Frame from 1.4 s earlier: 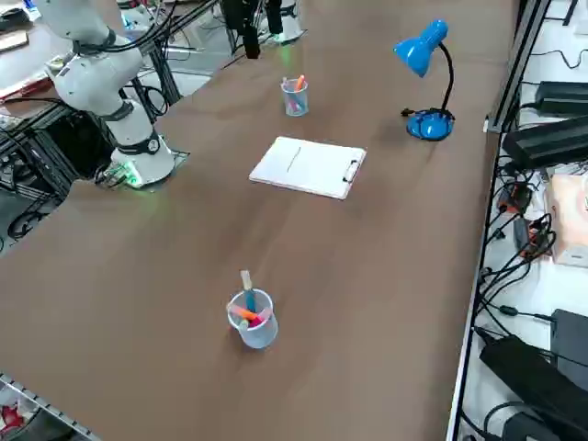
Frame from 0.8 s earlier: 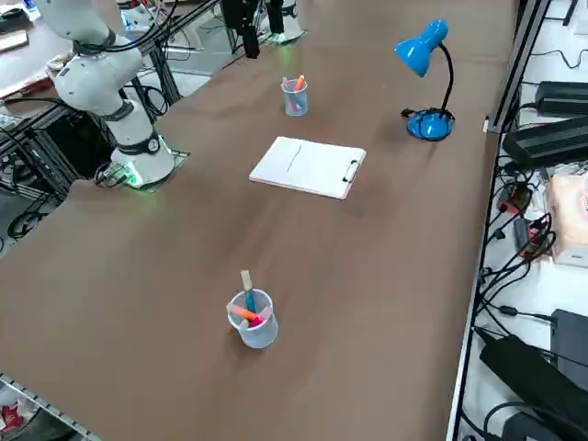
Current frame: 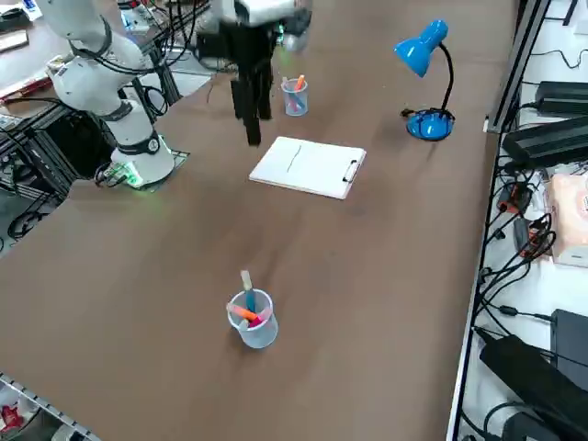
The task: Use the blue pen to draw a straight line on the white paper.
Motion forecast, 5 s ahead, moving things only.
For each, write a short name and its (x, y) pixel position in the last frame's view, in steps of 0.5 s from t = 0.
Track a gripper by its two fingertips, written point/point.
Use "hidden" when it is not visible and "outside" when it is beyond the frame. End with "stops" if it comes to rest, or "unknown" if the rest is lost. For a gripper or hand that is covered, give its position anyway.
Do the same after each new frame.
gripper: (255, 147)/(266, 123) (255, 222)/(254, 195) (249, 269)/(243, 241) (258, 293)/(251, 268) (257, 297)/(251, 275) (251, 302)/(247, 282) (251, 302)/(247, 284) (253, 303)/(249, 286) (254, 301)/(251, 290) (255, 298)/(253, 290) (258, 299)/(256, 292)

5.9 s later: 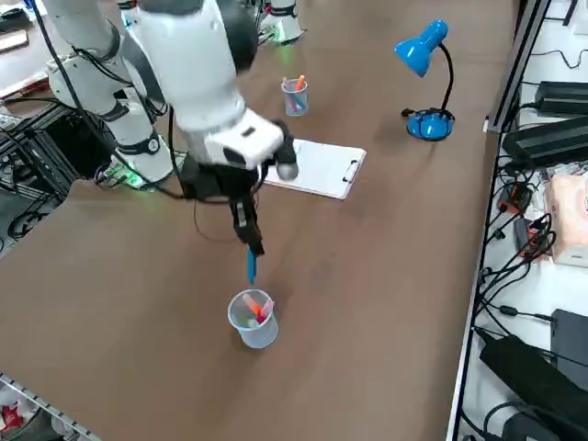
blue pen: (252, 254) (271, 163) (289, 135) (305, 132) (310, 140) (314, 147) (315, 148) (316, 149) (317, 145) (319, 137) (321, 130)
gripper: (258, 250)/(257, 242) (276, 158)/(277, 150) (303, 116)/(305, 110) (309, 131)/(310, 126) (309, 139)/(310, 135) (320, 143)/(322, 140) (322, 143)/(324, 140) (321, 144)/(322, 141) (322, 139)/(324, 135) (325, 129)/(326, 126) (326, 124)/(328, 121)

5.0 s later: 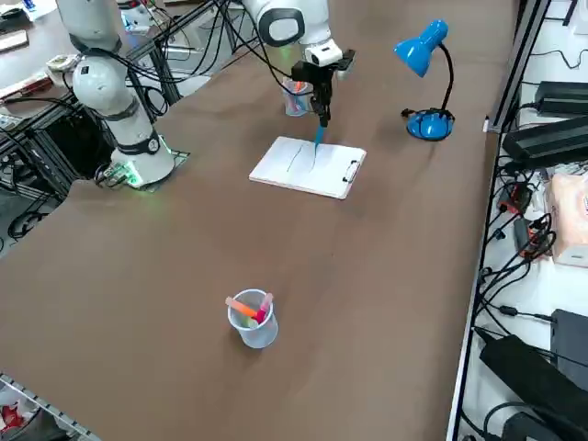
blue pen: (321, 130) (320, 115) (320, 99) (295, 143) (271, 186) (250, 234) (238, 274) (240, 281) (243, 287) (247, 295) (255, 304)
gripper: (326, 124)/(328, 121) (329, 111)/(331, 108) (326, 93)/(327, 89) (311, 126)/(312, 122) (276, 179)/(278, 172) (255, 230)/(258, 222) (237, 275)/(240, 265) (239, 279)/(243, 269) (243, 281)/(246, 272) (243, 287)/(246, 277) (242, 296)/(251, 261)

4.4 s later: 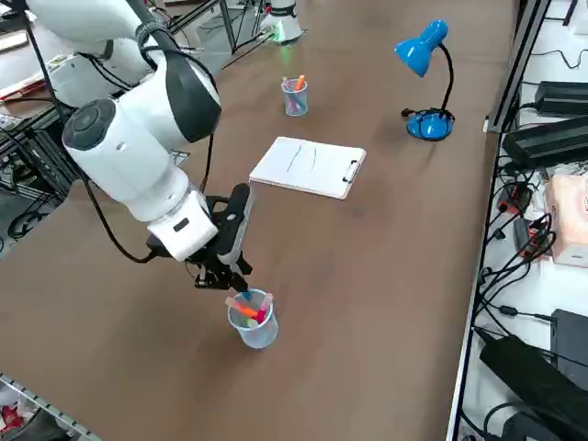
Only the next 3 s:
blue pen: (244, 292) (253, 302) (257, 307) stops
gripper: (243, 286)/(246, 276) (242, 295)/(249, 267) (247, 272)/(258, 227) (280, 166)/(292, 127) (278, 76)/(293, 45) (271, 55)/(288, 32) (252, 49)/(270, 29)

